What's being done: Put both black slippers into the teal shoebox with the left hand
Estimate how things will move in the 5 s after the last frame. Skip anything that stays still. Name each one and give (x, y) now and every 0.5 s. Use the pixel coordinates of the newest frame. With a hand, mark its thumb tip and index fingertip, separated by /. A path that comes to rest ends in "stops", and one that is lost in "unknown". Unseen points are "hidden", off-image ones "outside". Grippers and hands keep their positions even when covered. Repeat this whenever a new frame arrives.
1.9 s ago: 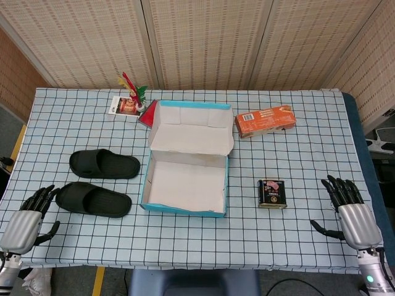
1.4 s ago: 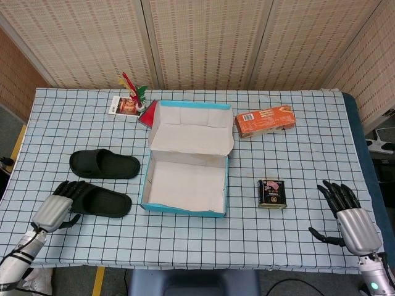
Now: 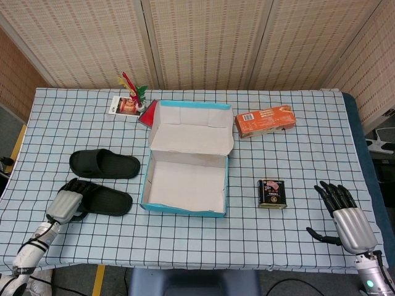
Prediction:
black slipper: (94, 199) (91, 194) (91, 175) (157, 173) (189, 171) (188, 170) (182, 174) (184, 178) stops
left robot hand: (86, 213)/(99, 186) (83, 209)/(89, 182) (83, 192)/(89, 164) (142, 188)/(151, 158) (174, 184)/(187, 156) (175, 183)/(187, 159) (172, 187)/(183, 163) (173, 192)/(189, 163) (169, 173)/(191, 149) (121, 161)/(138, 134) (100, 170)/(111, 140)

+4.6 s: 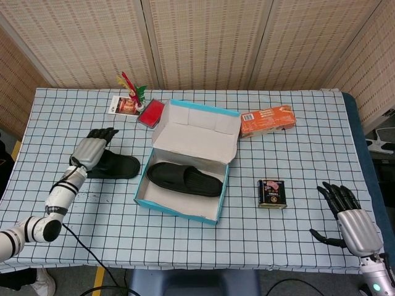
black slipper: (185, 179) (185, 179) (185, 179) (185, 179) (185, 179) (185, 179) (185, 179) (185, 179) (183, 179) (180, 177) (176, 174)
black slipper: (104, 164) (104, 164) (101, 162) (97, 160) (97, 149) (118, 147) (151, 174) (171, 188) (176, 189) (175, 187) (171, 186)
left robot hand: (105, 159)/(118, 130) (98, 175)/(108, 143) (94, 176)/(103, 145) (91, 173)/(98, 145) (90, 162)/(97, 134) (108, 162)/(118, 131) (141, 181)/(149, 152) (161, 192)/(170, 166) (167, 194)/(178, 169) (166, 194)/(178, 169) (162, 194)/(175, 170)
right robot hand: (310, 230)/(317, 187) (309, 228)/(316, 186) (309, 228)/(317, 186) (309, 228)/(317, 186) (308, 229)/(315, 186) (305, 230)/(310, 188) stops

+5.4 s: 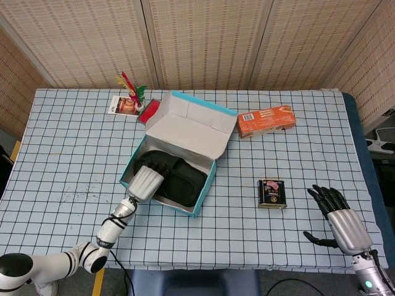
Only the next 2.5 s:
black slipper: (166, 183) (165, 186) (167, 189) (165, 191) stops
left robot hand: (158, 192)/(170, 169) (161, 196)/(173, 176) (163, 198)/(178, 173) (162, 197)/(181, 169) (153, 194)/(170, 164) (89, 208)/(93, 176)

